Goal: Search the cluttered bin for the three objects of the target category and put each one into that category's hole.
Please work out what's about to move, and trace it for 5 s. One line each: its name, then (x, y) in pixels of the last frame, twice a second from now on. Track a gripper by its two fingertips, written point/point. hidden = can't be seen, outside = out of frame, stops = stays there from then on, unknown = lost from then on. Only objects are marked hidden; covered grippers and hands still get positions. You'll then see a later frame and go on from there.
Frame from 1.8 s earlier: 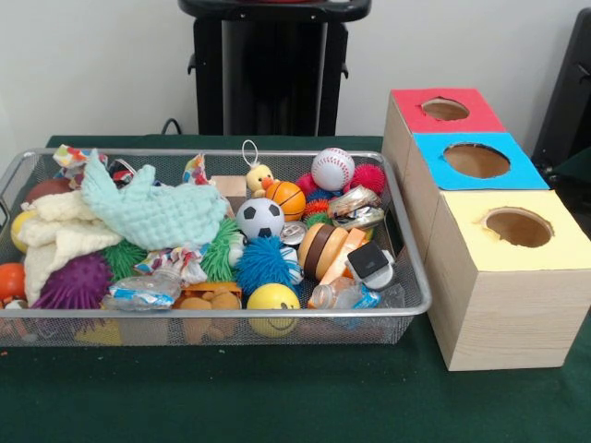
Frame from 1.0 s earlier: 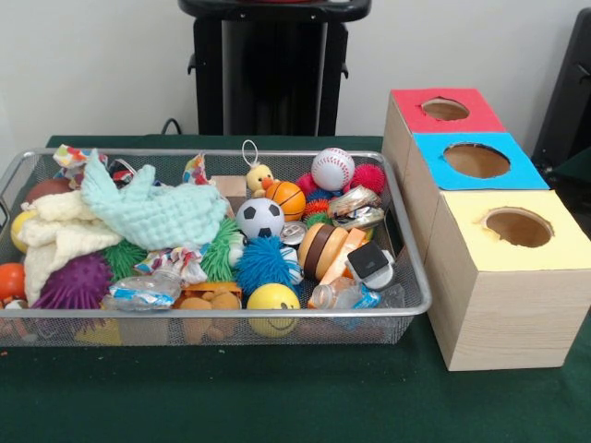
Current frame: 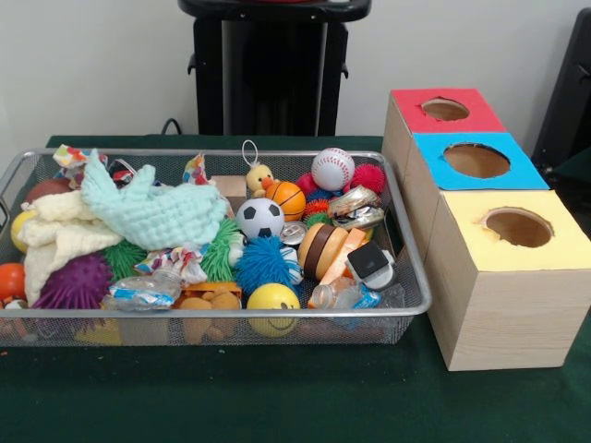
gripper: outside (292, 17)/(292, 17) (285, 78)/(285, 78) (312, 88)/(312, 88) (324, 82)/(324, 82) (320, 70)/(320, 70) (306, 21)/(306, 21) outside outside outside outside

